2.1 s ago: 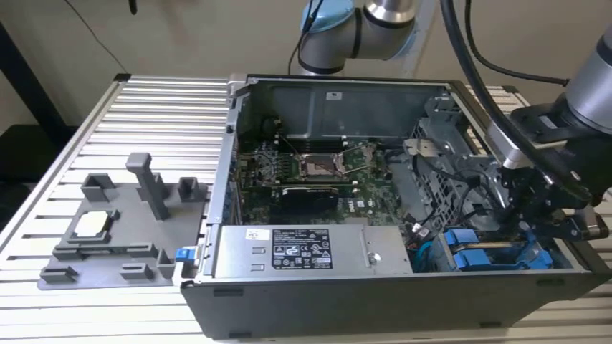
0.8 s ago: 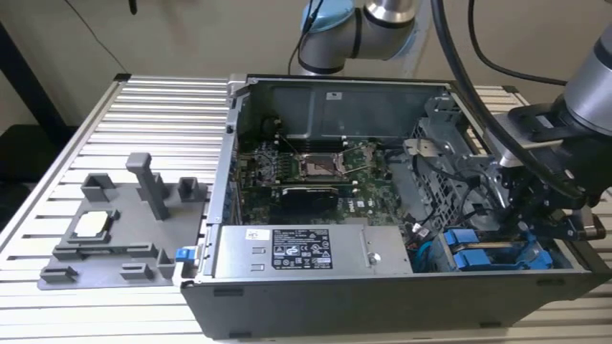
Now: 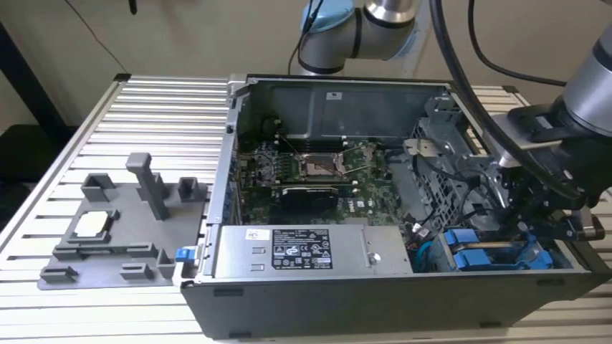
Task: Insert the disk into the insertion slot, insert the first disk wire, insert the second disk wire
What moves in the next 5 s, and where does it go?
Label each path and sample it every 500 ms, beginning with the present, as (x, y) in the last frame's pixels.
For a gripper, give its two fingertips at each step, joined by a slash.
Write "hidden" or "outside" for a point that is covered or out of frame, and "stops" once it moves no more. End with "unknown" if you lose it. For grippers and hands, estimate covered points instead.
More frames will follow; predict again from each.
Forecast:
gripper: (505, 223)/(509, 230) (505, 224)/(508, 231) (504, 225)/(508, 231) (504, 226)/(508, 232) (502, 224)/(509, 235) (505, 221)/(511, 233) (512, 213)/(519, 225) (518, 205)/(526, 217) (525, 196)/(533, 209) (533, 187)/(541, 200) (533, 187)/(541, 199)

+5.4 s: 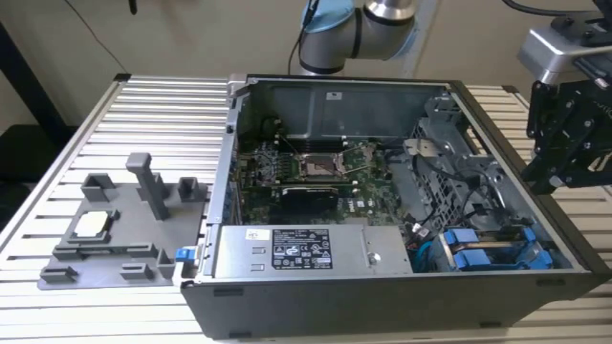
gripper: (528, 181)/(536, 193) (519, 172)/(527, 183) (509, 167)/(516, 178) (497, 166)/(504, 177) (486, 167)/(493, 178) (480, 169)/(486, 180) (471, 174)/(478, 185) (463, 177)/(470, 188) stops

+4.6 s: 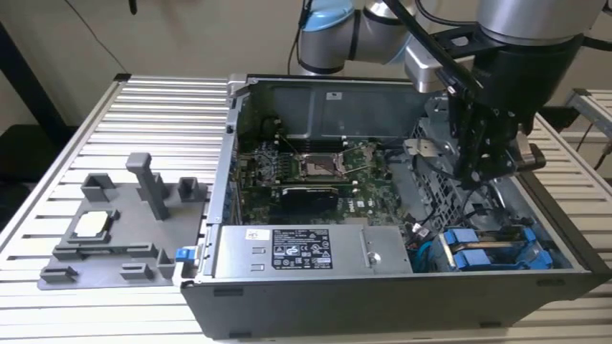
black disk cable with connector: (436, 176) (437, 176) (437, 176) (437, 176) (438, 176) (441, 177) (446, 179) (450, 181) (453, 182) (455, 184) (457, 185)
gripper: (461, 178)/(468, 189) (461, 180)/(468, 190) (463, 183)/(466, 187) (463, 183)/(466, 187) (464, 184)/(466, 187) (470, 187)/(473, 191) (477, 193)/(480, 197) (484, 199)/(487, 203) (492, 205)/(495, 209) (500, 212)/(503, 217) (501, 214)/(504, 219)

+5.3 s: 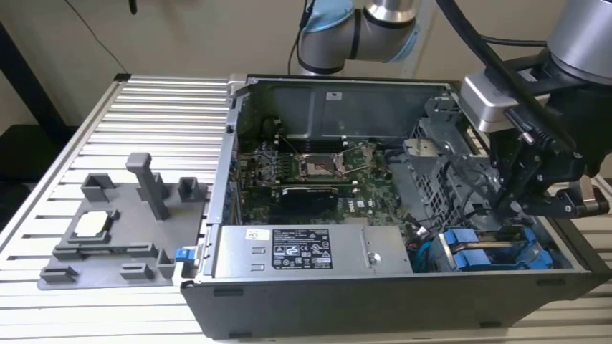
gripper: (499, 210)/(502, 214) (495, 202)/(497, 206) (492, 202)/(495, 207) (492, 203)/(494, 207) (492, 206)/(494, 210) (492, 209)/(494, 213) (494, 212)/(497, 216) (494, 215)/(496, 220) (493, 218)/(495, 223) stops

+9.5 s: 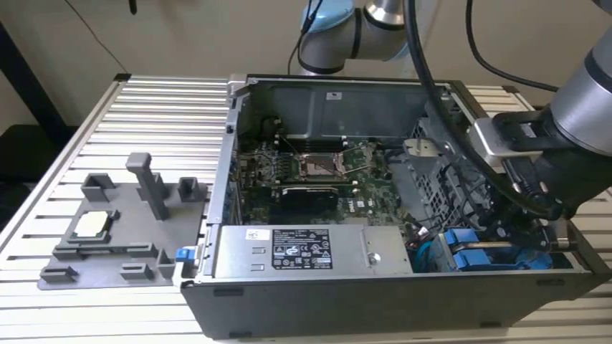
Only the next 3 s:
gripper: (486, 225)/(490, 235) (488, 222)/(492, 232) (493, 216)/(497, 226) (499, 209)/(503, 219) (506, 200)/(511, 211) (514, 190)/(519, 201) (515, 189)/(520, 200)

